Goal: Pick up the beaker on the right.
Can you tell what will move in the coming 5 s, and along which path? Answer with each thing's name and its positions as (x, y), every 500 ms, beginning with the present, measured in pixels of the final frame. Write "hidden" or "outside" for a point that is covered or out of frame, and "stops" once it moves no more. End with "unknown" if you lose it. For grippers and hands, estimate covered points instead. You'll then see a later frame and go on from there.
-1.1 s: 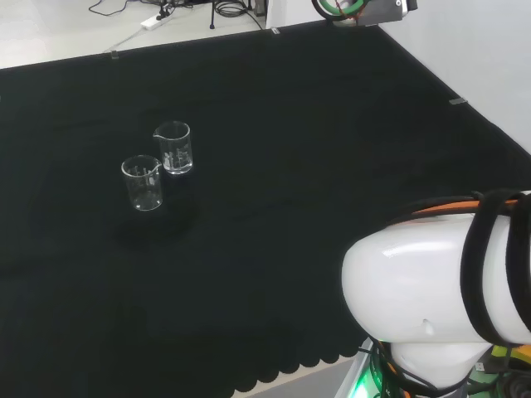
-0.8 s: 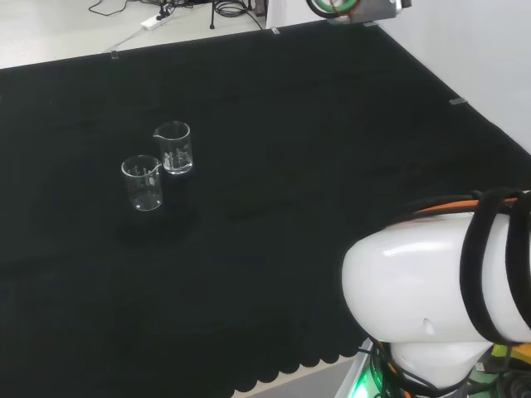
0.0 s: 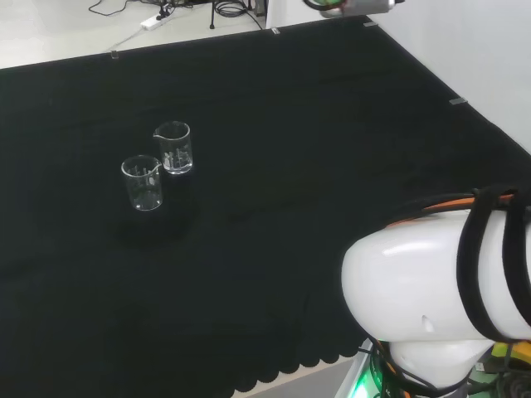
robot's hand: outside outside outside (269, 28) (250, 55) (214, 91) (189, 108) (175, 122) (179, 119) (180, 122) (177, 126)

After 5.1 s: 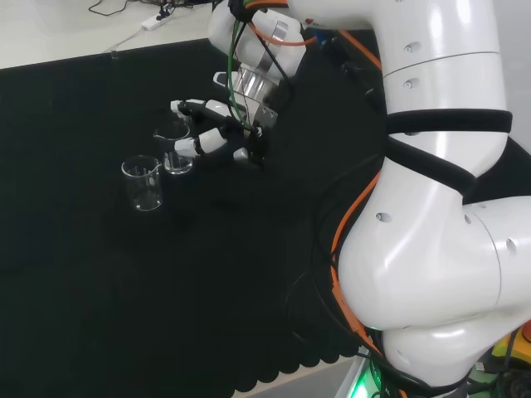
glass beaker with liquid: (174, 148) (174, 148) (174, 148) (174, 148) (174, 148) (173, 149) (171, 150) (166, 151) (169, 149) (195, 133) (202, 114)
robot's hand: (176, 126) (173, 130) (170, 132) (158, 131) (163, 137) (159, 140) (157, 141) (153, 148) (154, 151) (169, 142) (180, 122)

